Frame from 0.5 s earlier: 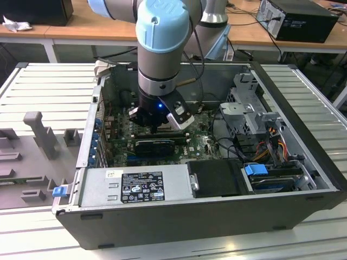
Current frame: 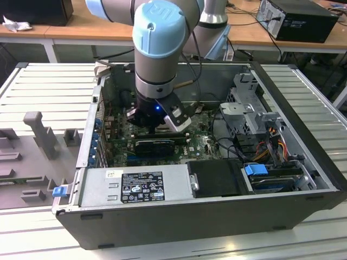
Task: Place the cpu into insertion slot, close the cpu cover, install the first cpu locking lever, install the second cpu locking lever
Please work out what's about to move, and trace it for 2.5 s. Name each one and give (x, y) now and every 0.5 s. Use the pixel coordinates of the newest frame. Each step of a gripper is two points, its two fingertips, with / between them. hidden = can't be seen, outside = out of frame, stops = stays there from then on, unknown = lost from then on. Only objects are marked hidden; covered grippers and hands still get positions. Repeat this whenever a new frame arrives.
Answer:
gripper: (152, 132)/(152, 132) (149, 131)/(149, 131) (148, 132)/(148, 132) (148, 132)/(148, 132) (148, 132)/(148, 132) (148, 125)/(147, 125)

